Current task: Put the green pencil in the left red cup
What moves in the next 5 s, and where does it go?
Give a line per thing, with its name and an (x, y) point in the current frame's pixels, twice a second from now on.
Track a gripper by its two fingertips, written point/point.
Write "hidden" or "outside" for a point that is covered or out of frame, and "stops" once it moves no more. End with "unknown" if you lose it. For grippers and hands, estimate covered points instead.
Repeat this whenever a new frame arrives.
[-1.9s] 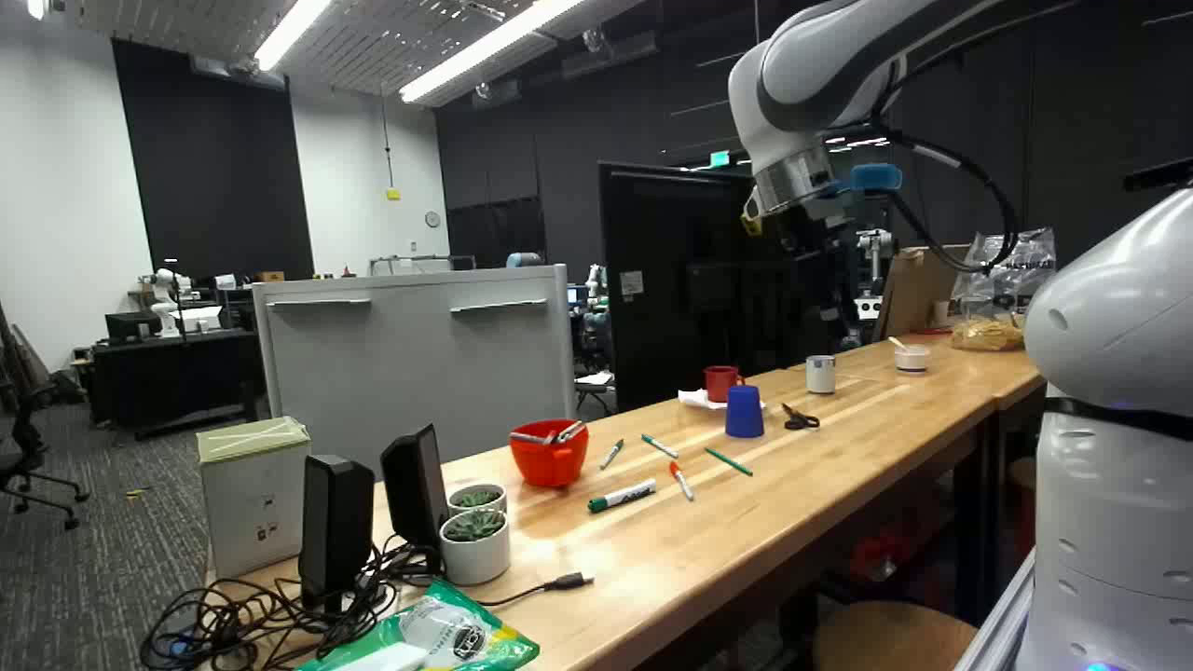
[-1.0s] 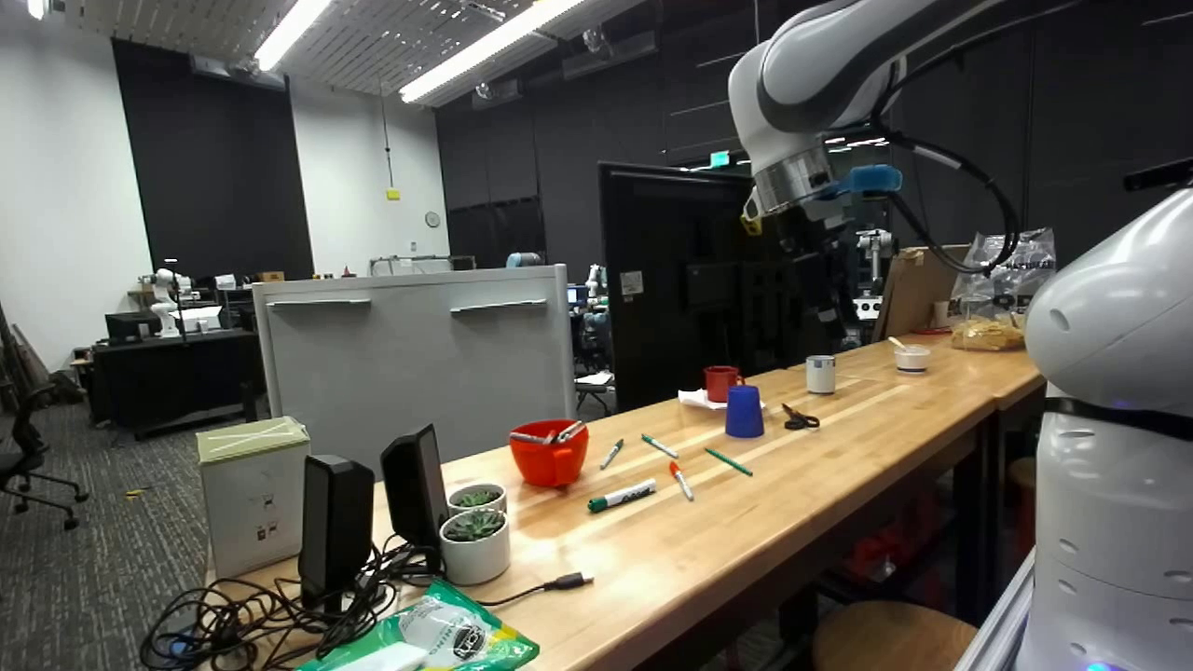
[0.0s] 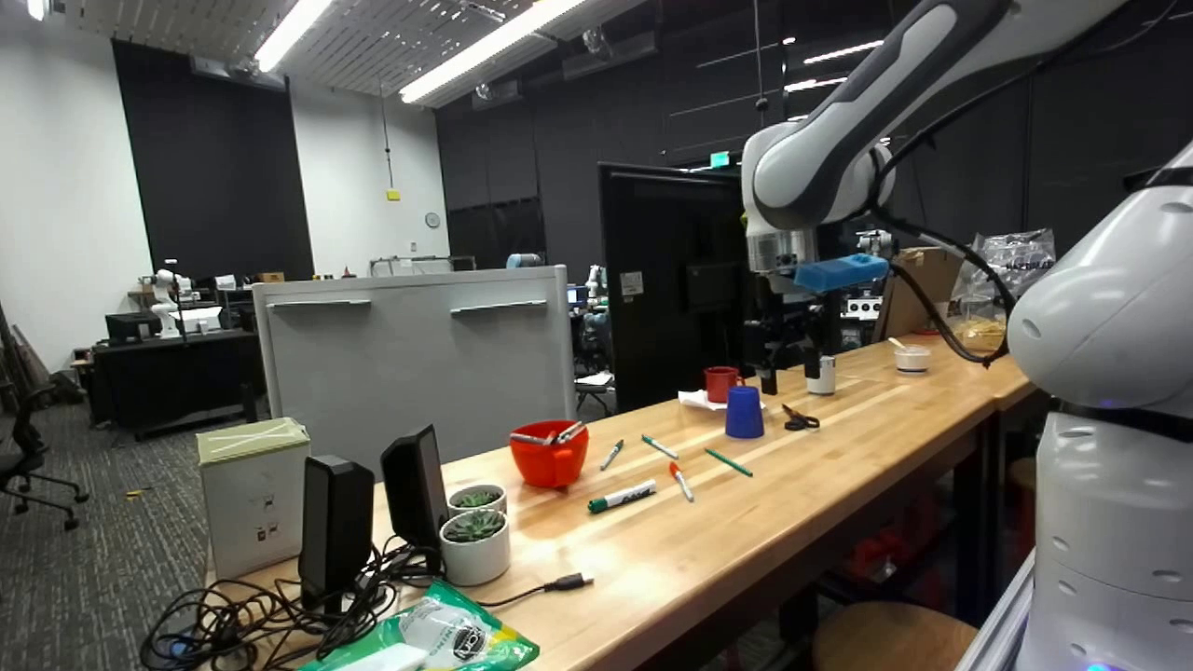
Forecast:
gripper: (809, 380)/(771, 395) (810, 384)/(771, 399) (807, 386)/(767, 400) (795, 397)/(751, 407) (781, 407)/(736, 414) (770, 410)/(727, 419) (769, 410)/(726, 419) (768, 413)/(725, 422) (764, 428)/(722, 437) (758, 442)/(716, 452) (749, 452)/(708, 463)

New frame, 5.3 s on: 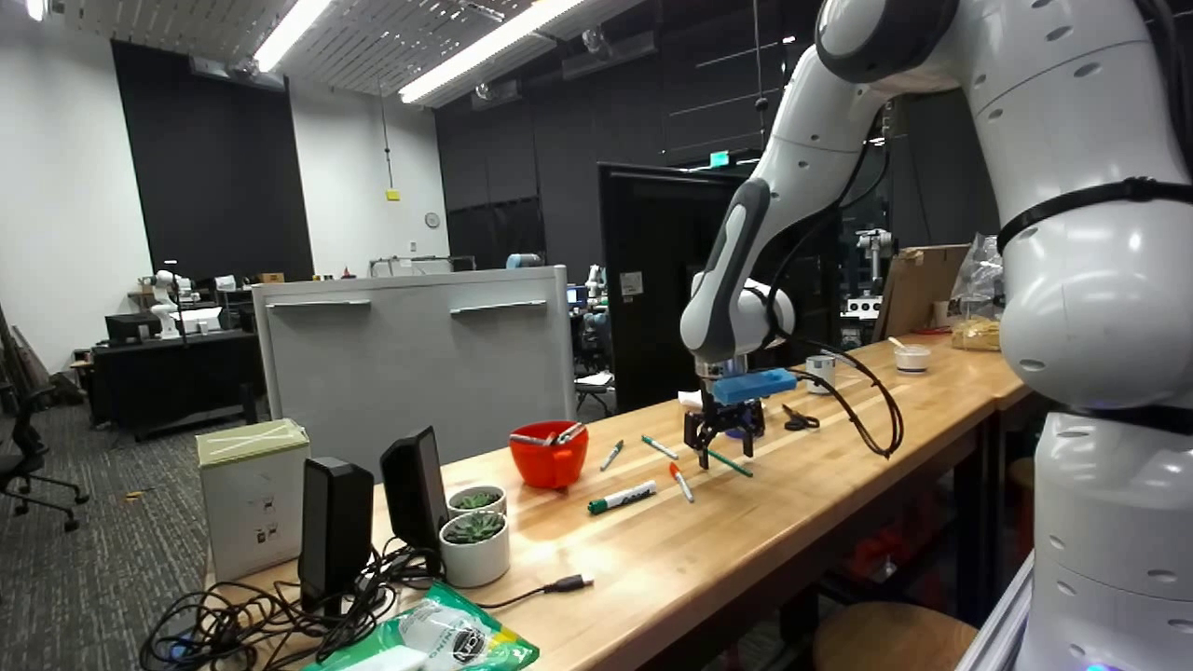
green pencil: (729, 462) (724, 463) (719, 464) (715, 463) (702, 438) (664, 404) (625, 401) (589, 413) (554, 425) (547, 431) (550, 434)
gripper: (746, 457)/(706, 468) (737, 459)/(704, 468) (716, 462)/(708, 464) (713, 462)/(709, 463) (700, 439)/(696, 441) (666, 404)/(662, 405) (608, 380)/(604, 381) (561, 395)/(557, 395) (532, 411)/(528, 412) (540, 412)/(536, 412) (542, 420)/(538, 421)

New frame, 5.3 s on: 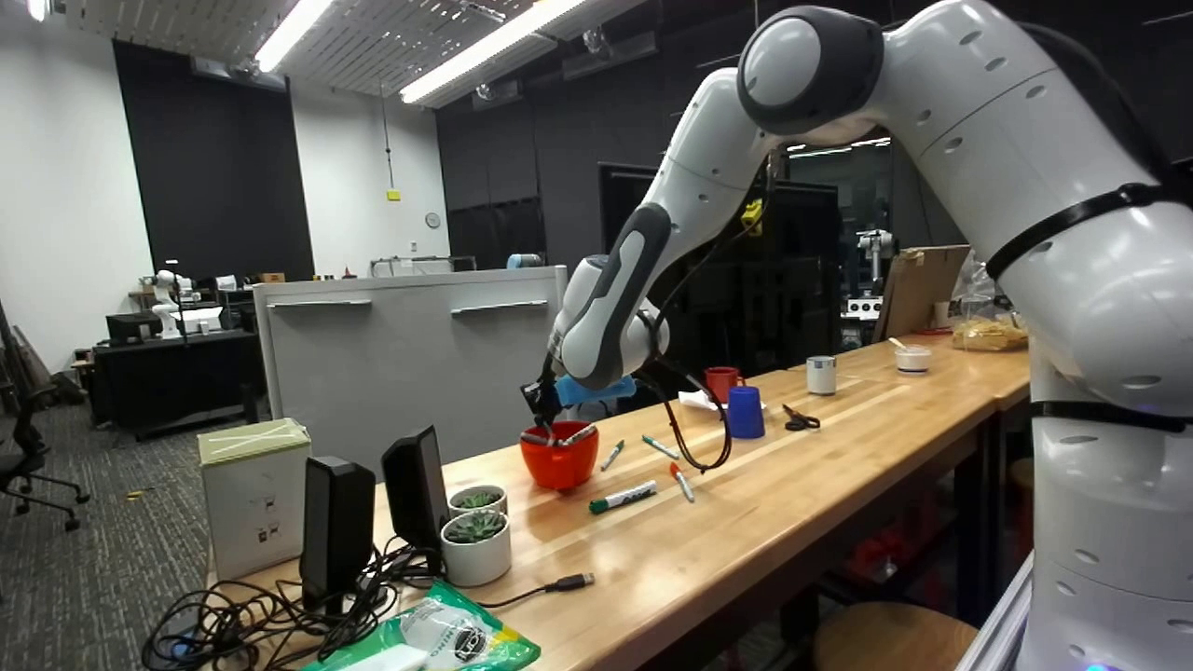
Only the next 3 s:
gripper: (545, 421)/(537, 423) (560, 422)/(530, 428) (572, 413)/(531, 422) (601, 388)/(560, 397) (647, 375)/(608, 384) (685, 381)/(646, 391) (710, 385)/(671, 395)

